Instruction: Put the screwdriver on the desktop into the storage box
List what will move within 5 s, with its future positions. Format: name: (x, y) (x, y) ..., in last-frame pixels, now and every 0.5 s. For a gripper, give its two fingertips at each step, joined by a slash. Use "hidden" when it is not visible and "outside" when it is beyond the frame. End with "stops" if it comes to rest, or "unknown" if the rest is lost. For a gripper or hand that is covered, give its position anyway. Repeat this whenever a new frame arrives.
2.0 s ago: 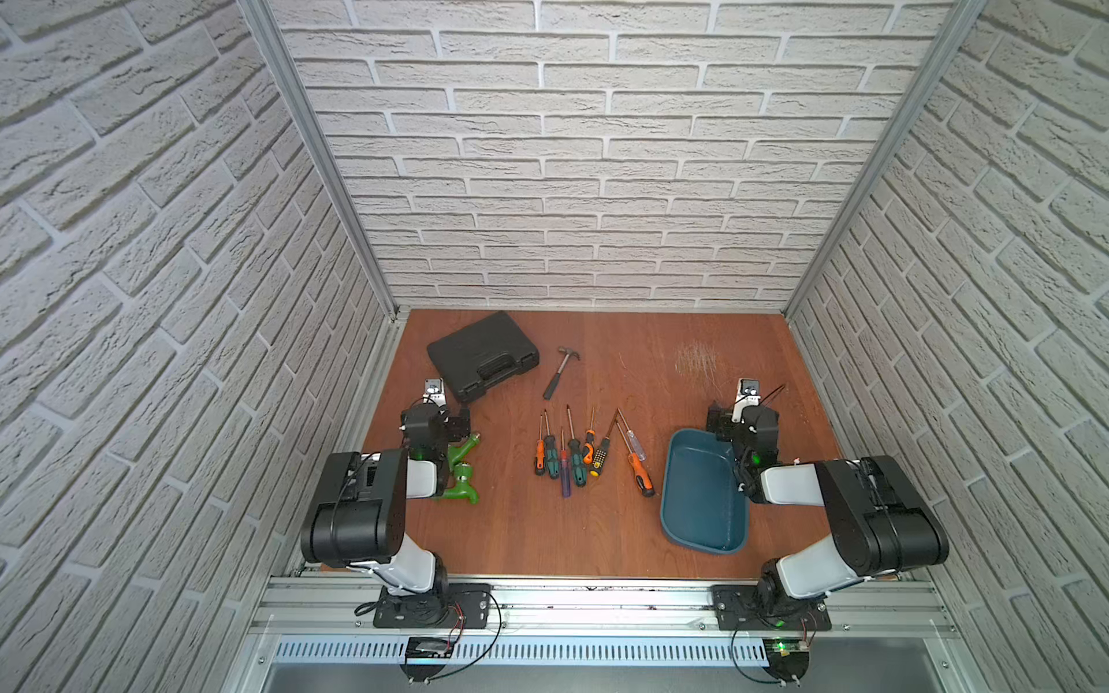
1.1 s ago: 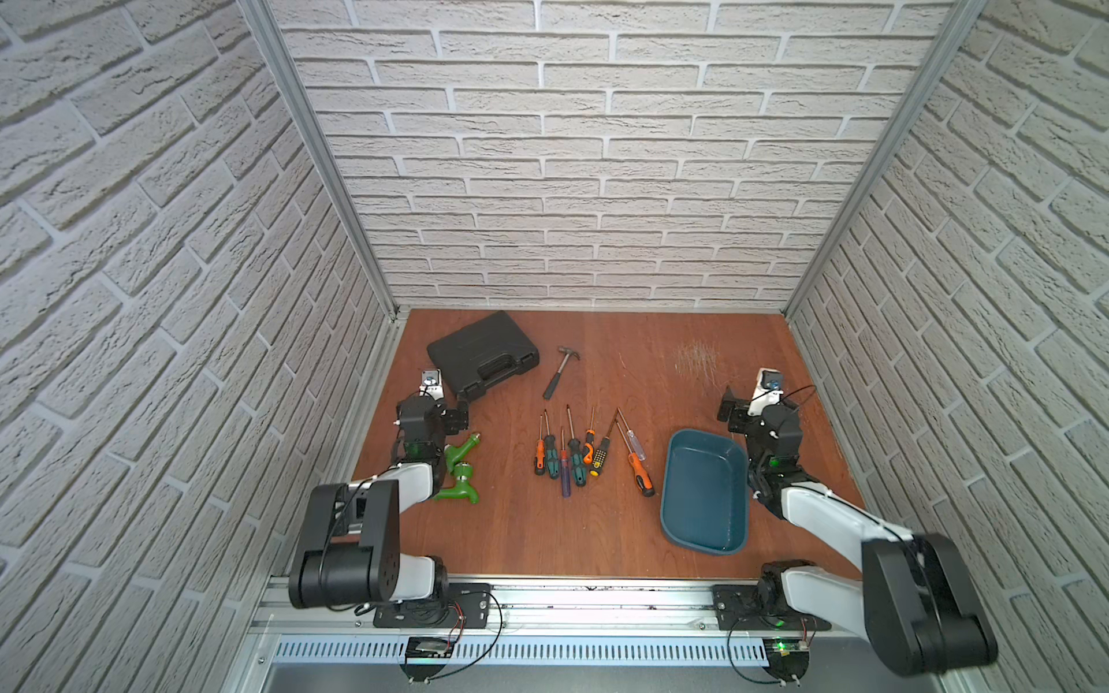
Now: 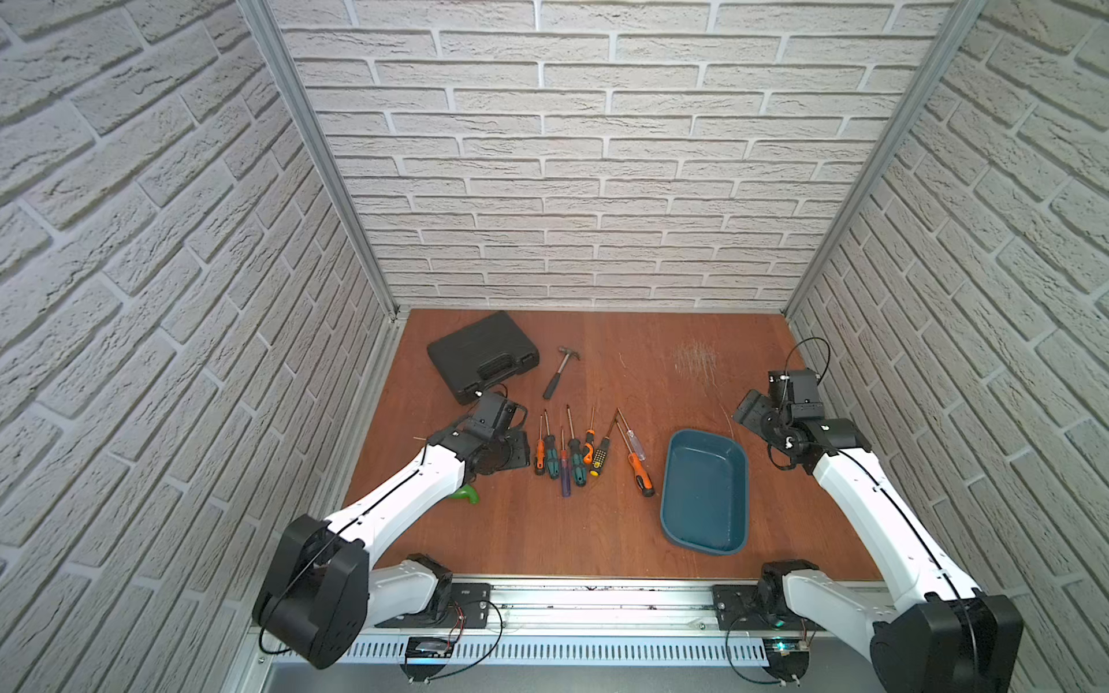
blue storage box: (704, 490) (704, 490) (704, 490) (704, 490) (704, 490) (704, 490) (704, 490) (701, 489) (688, 479) (672, 459) (672, 459)
medium orange screwdriver: (541, 449) (541, 449) (541, 449) (541, 449) (540, 449) (538, 437) (558, 414) (600, 412) (611, 410) (631, 409) (643, 416)
large orange screwdriver: (636, 461) (636, 461) (636, 461) (636, 461) (636, 461) (636, 461) (636, 461) (635, 461) (629, 461) (613, 461) (613, 461)
robot's left gripper: (507, 456)/(529, 452) (528, 448)/(545, 445) (530, 456)/(543, 453) (535, 452)/(545, 450) (536, 453)/(545, 452) (533, 449)/(540, 448) (555, 413)/(562, 413) (603, 416)/(610, 418) (613, 412)/(620, 414) (637, 412)/(644, 414) (647, 418)/(654, 419)
robot's right gripper: (742, 407)/(778, 431) (744, 414)/(781, 438) (745, 414)/(782, 439) (745, 417)/(781, 441) (744, 416)/(780, 441) (745, 434)/(779, 456) (737, 473)/(769, 490) (727, 488)/(748, 499) (719, 475)/(727, 479) (699, 453)/(709, 457) (712, 441)/(742, 456)

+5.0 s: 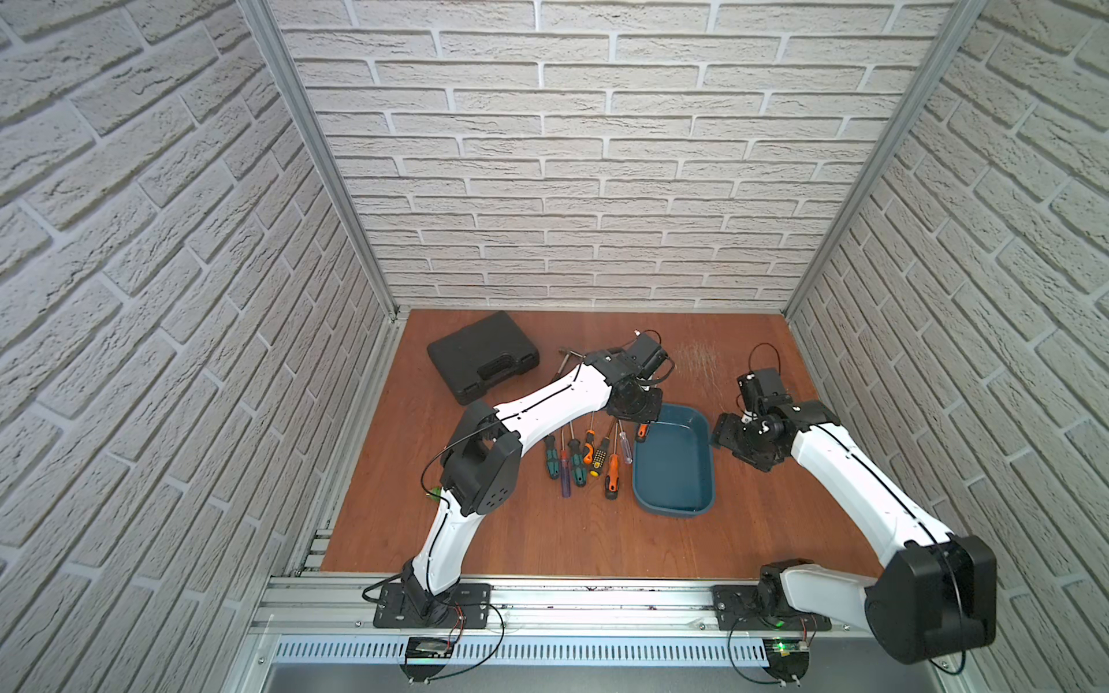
medium orange screwdriver: (643, 416) (653, 438) (665, 457) (659, 467) (657, 470) (657, 470) (657, 470) (657, 470) (657, 470) hidden hidden
robot's left gripper: (647, 418)/(654, 419) (653, 440)/(661, 440) (663, 460)/(671, 460) (651, 468)/(668, 468) (643, 431)/(662, 431) (525, 427)/(543, 420) (437, 456)/(452, 443) (444, 466)/(459, 452) stops
robot's right gripper: (712, 441)/(742, 456) (722, 444)/(752, 462) (714, 443)/(742, 462) (718, 448)/(746, 468) (714, 438)/(738, 451) (626, 430)/(647, 431) (539, 451)/(558, 449) (537, 443)/(554, 441) (543, 449)/(557, 447) stops

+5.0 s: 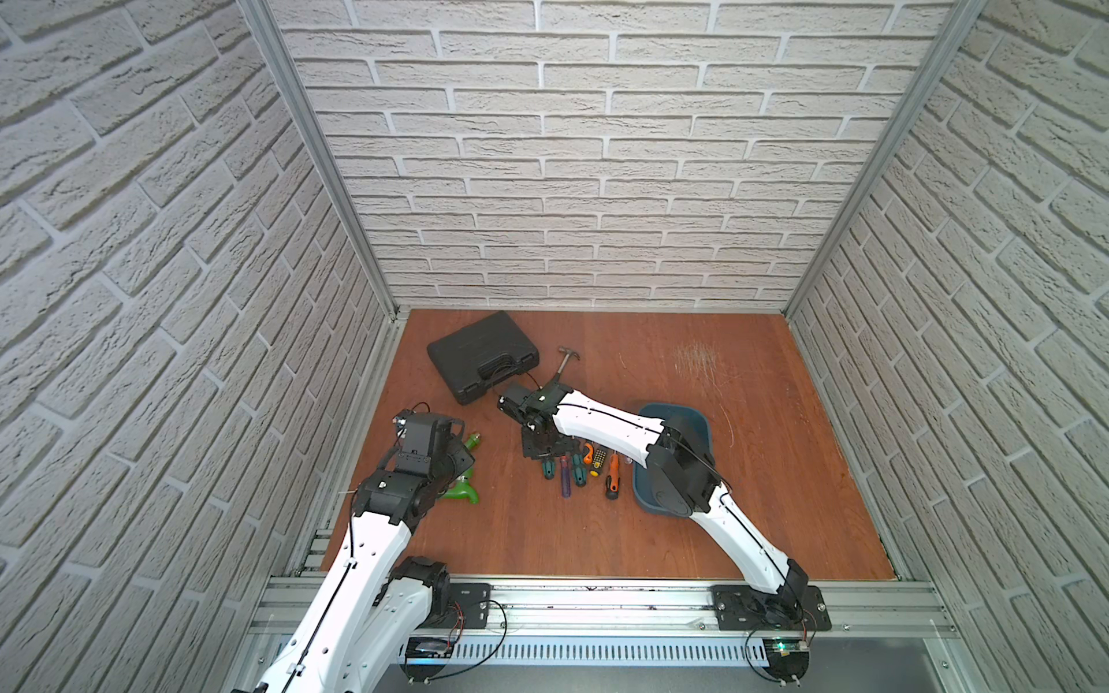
short green screwdriver: (548, 447) (561, 433) (656, 456) (681, 468) (674, 470) stops
robot's right gripper: (540, 452)/(552, 451) (543, 434)/(554, 433) (661, 450)/(673, 451) (672, 466)/(684, 467) (663, 473)/(677, 474) (661, 454)/(680, 456) (578, 444)/(592, 443) (571, 466)/(586, 464) (568, 466)/(584, 465) (569, 470)/(585, 468) (569, 457)/(585, 456)

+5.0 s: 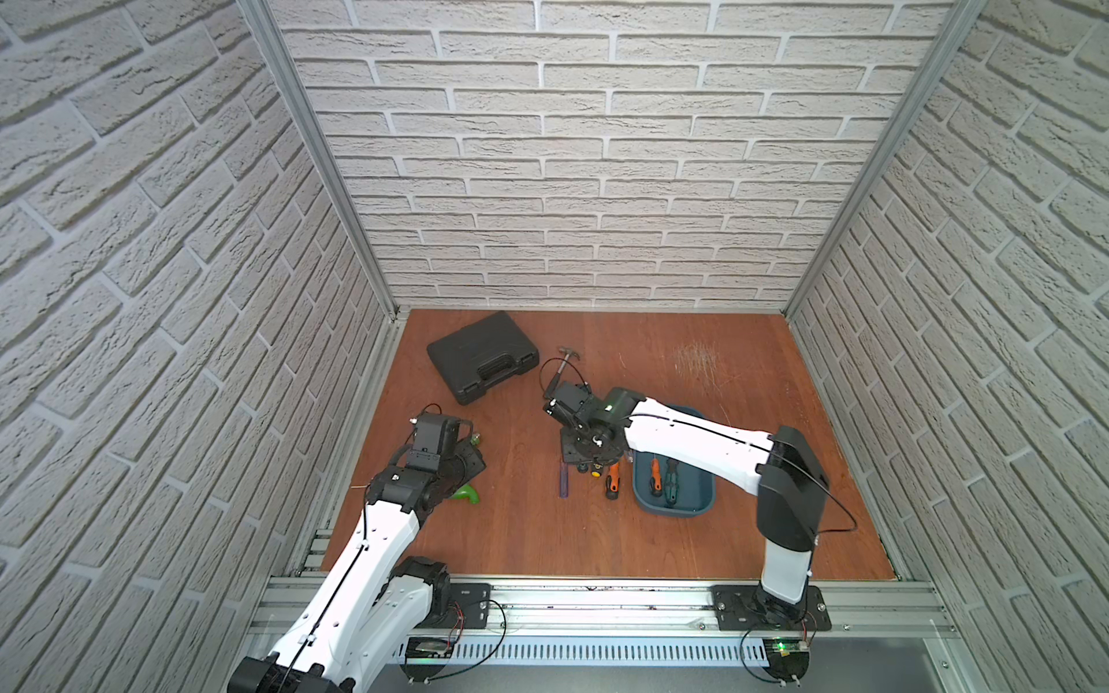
long green and black screwdriver: (580, 435) (654, 432) (661, 444) (653, 456) (648, 459) stops
slim blue and red screwdriver: (563, 463) (563, 463) (563, 463) (563, 463) (563, 463) (563, 463) (563, 463) (563, 463) (580, 454) (659, 445) (685, 461)
robot's left gripper: (465, 467)/(480, 455) (467, 466)/(482, 454) (471, 466)/(485, 455) (470, 466)/(485, 455) (470, 466)/(485, 455) (487, 468)/(504, 458) (542, 476)/(567, 473) (556, 476)/(571, 476) (570, 455)/(578, 456) (661, 446)/(669, 448) (688, 468)/(696, 470)
robot's right gripper: (571, 453)/(587, 453) (652, 459)/(669, 461) (659, 469)/(675, 472) (643, 475)/(658, 478) (641, 479)/(660, 483) (650, 453)/(675, 459) (689, 458)/(714, 467) (704, 475)/(728, 485) (711, 481)/(735, 490) (729, 482)/(752, 492) (742, 491)/(765, 502)

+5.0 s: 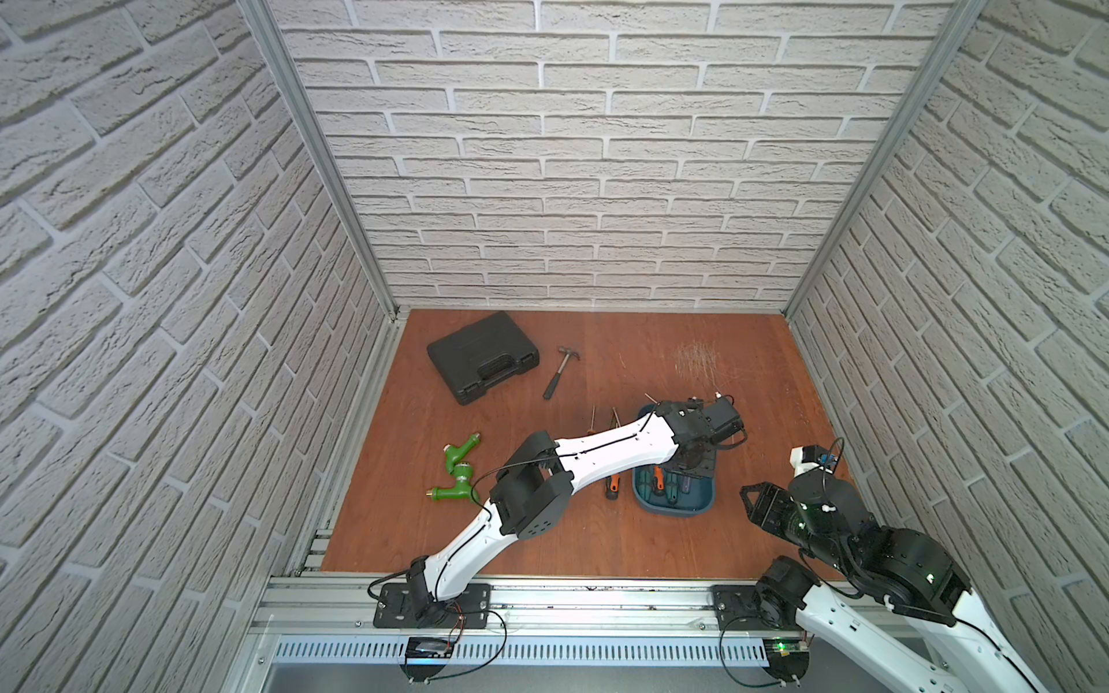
robot's left gripper: (688, 467)/(696, 469) (685, 475)/(705, 477) (636, 421)/(657, 420) (520, 460)/(538, 452) (505, 472)/(523, 462) stops
robot's right gripper: (742, 491)/(765, 502) (743, 492)/(766, 503) (726, 487)/(748, 495) (654, 462)/(674, 465) (596, 472)/(617, 470) (614, 473)/(636, 471) (603, 475)/(624, 475) (601, 481)/(621, 481) (603, 483)/(622, 484) (606, 484)/(620, 485) (612, 477)/(627, 479)

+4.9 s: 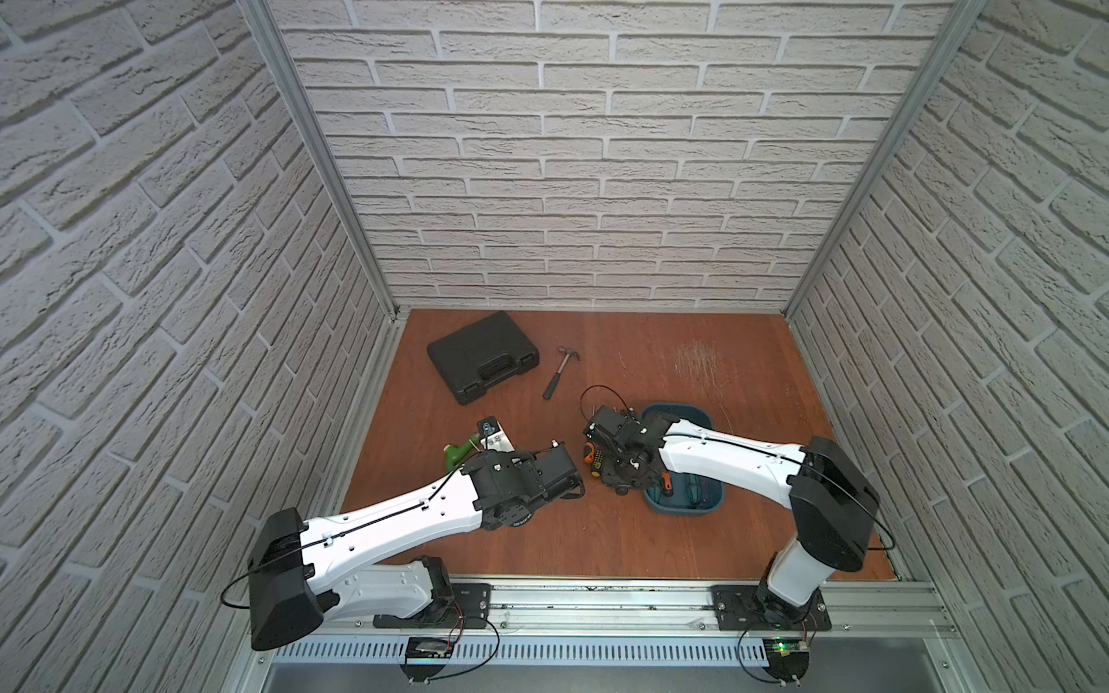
large orange screwdriver: (617, 452) (659, 449) (675, 454) (678, 461) stops
small orange and black screwdriver: (589, 440) (589, 440) (589, 440) (589, 440) (589, 440) (589, 440) (589, 440) (585, 438) (588, 433) (642, 425) (661, 452)
robot's left gripper: (502, 476)/(521, 466) (507, 468)/(526, 459) (521, 463)/(540, 455) (524, 456)/(543, 447) (540, 434)/(561, 428) (574, 436)/(596, 436) (581, 437)/(597, 438) (584, 440)/(592, 440) (578, 434)/(586, 434) (652, 421)/(661, 421) (665, 453)/(674, 453)
robot's right gripper: (612, 479)/(627, 480) (639, 472)/(654, 473) (671, 479)/(686, 481) (668, 477)/(688, 478) (669, 451)/(693, 454) (688, 464)/(710, 470) (689, 469)/(709, 476) (686, 467)/(706, 474) (686, 468)/(706, 475) (718, 459)/(740, 470) (731, 462)/(755, 474)

